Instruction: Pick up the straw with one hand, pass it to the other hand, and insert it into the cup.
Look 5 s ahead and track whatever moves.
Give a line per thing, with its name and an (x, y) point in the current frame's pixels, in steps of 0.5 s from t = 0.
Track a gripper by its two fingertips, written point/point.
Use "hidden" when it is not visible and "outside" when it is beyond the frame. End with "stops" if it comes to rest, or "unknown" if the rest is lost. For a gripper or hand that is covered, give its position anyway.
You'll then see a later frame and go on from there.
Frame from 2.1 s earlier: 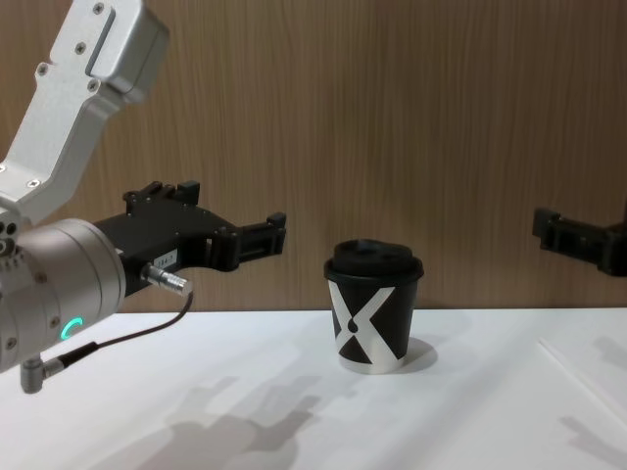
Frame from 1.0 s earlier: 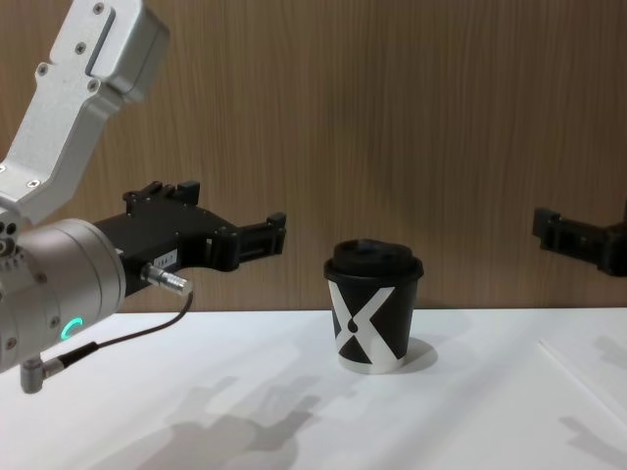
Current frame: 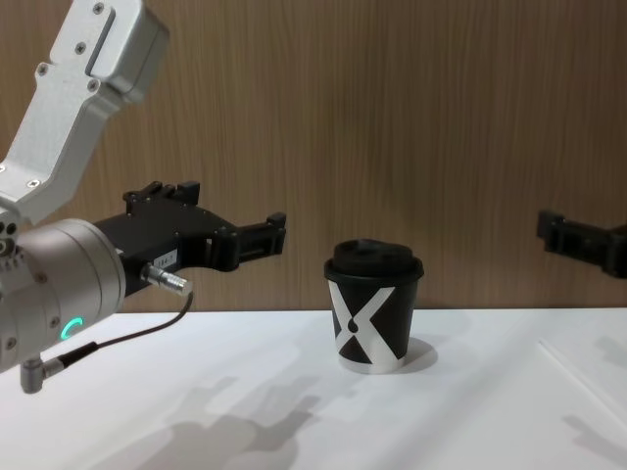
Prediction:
right gripper: (546, 225)/(625, 210) (569, 256)/(625, 238) (591, 287)/(625, 266) (614, 317)/(625, 295) (601, 353)/(625, 330) (588, 379)/(625, 356) (583, 398)/(625, 375) (585, 412)/(625, 388) (583, 420)/(625, 396) (584, 424)/(625, 400) (585, 429)/(625, 405)

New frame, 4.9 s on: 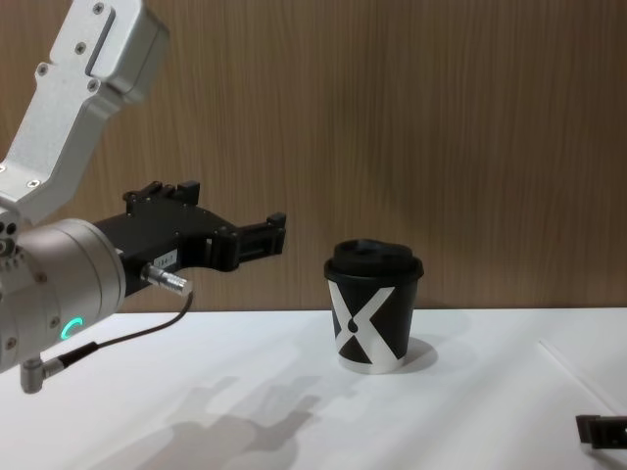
white straw: (600, 394) (600, 394) (600, 394) (588, 395) (576, 396) (574, 397) (568, 367) (560, 308) (565, 244) (555, 193) (518, 161)
right gripper: (585, 429)/(625, 404) (586, 431)/(625, 406) (594, 430)/(625, 409) (609, 428)/(625, 415) (624, 425)/(625, 420) (625, 424)/(625, 420) (625, 398)/(625, 394) (625, 346)/(625, 342) (625, 281)/(625, 275) (625, 232)/(625, 225) (619, 198)/(620, 191)

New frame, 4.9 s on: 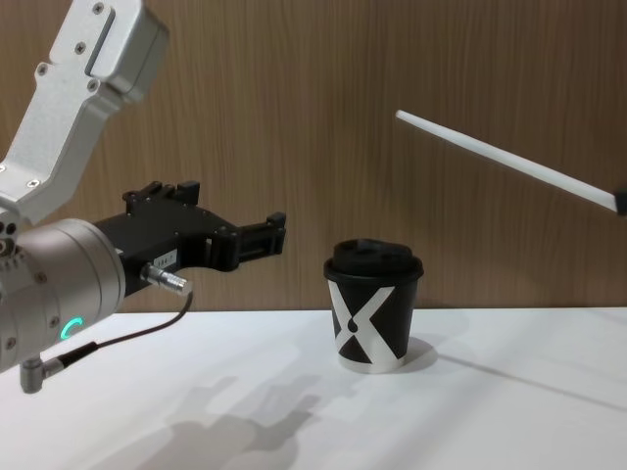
white straw: (525, 166) (490, 139) (470, 127) (465, 123) stops
left gripper: (192, 191)/(278, 222) (192, 191)/(278, 222) (192, 191)/(278, 222) (198, 188)/(284, 218) (228, 165)/(315, 184) (273, 127)/(355, 123) (312, 99)/(392, 80) (332, 99)/(407, 76) (349, 100)/(418, 76) (362, 103)/(424, 81) (374, 107)/(429, 87)
right gripper: (625, 204)/(625, 197) (587, 173)/(592, 165) (569, 164)/(574, 156) (564, 160)/(569, 152) stops

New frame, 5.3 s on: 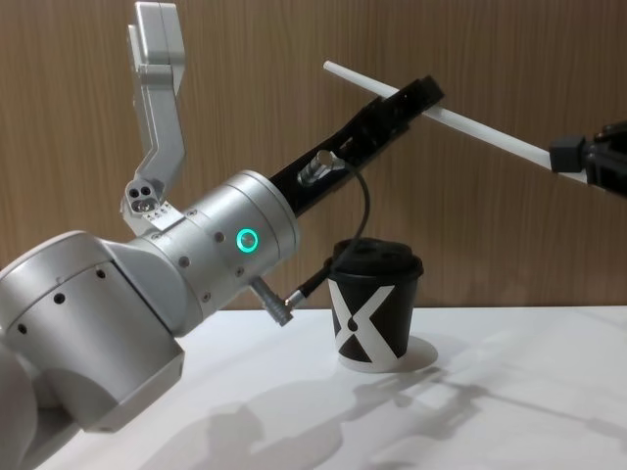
white straw: (464, 124) (462, 132) (447, 149) (443, 153) (430, 154) (414, 155) (400, 147) (388, 132) (376, 117) stops
left gripper: (382, 109)/(433, 90) (397, 108)/(422, 101) (405, 109)/(416, 107) (407, 109)/(414, 108) (400, 107)/(410, 108) (392, 104)/(404, 109) (386, 92)/(397, 99) (381, 74)/(389, 83) (375, 56)/(381, 67) (377, 58)/(381, 69) (380, 63)/(384, 73)
right gripper: (562, 160)/(567, 152) (562, 160)/(567, 152) (551, 165)/(564, 146) (538, 178)/(569, 135) (534, 184)/(572, 131) (533, 187)/(575, 128) stops

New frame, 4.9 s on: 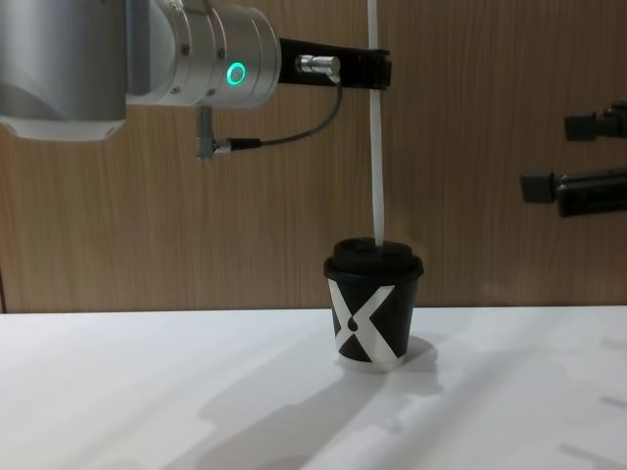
white straw: (376, 116) (381, 115) (385, 114) (388, 114) (391, 117) (395, 123) (393, 128) (390, 134) (386, 155) (385, 200) (388, 247)
left gripper: (379, 63)/(383, 73) (384, 62)/(388, 73) (388, 62)/(392, 72) (391, 62)/(395, 71) (395, 64)/(399, 75) (400, 71)/(403, 81) (399, 77)/(402, 86) (398, 84)/(400, 92) (392, 103)/(394, 110) (386, 121)/(396, 128) (383, 126)/(411, 135)

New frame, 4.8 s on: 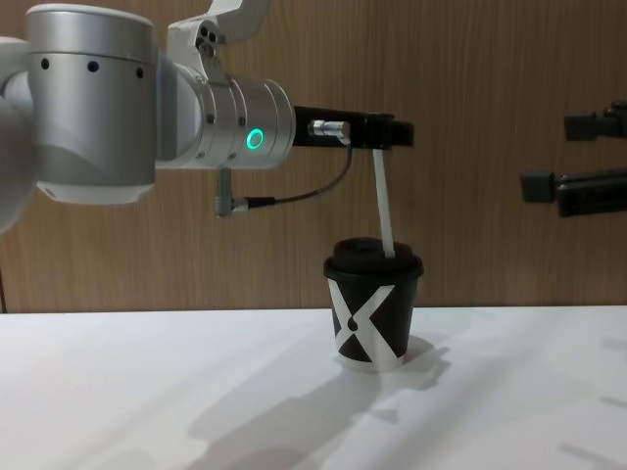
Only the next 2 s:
left gripper: (384, 125)/(406, 134) (381, 126)/(420, 135) (377, 128)/(426, 134) (362, 129)/(417, 128) (335, 118)/(409, 111)
right gripper: (533, 188)/(576, 127) (533, 184)/(576, 124) (522, 106)/(574, 68) (505, 2)/(563, 0) (495, 0)/(543, 0)

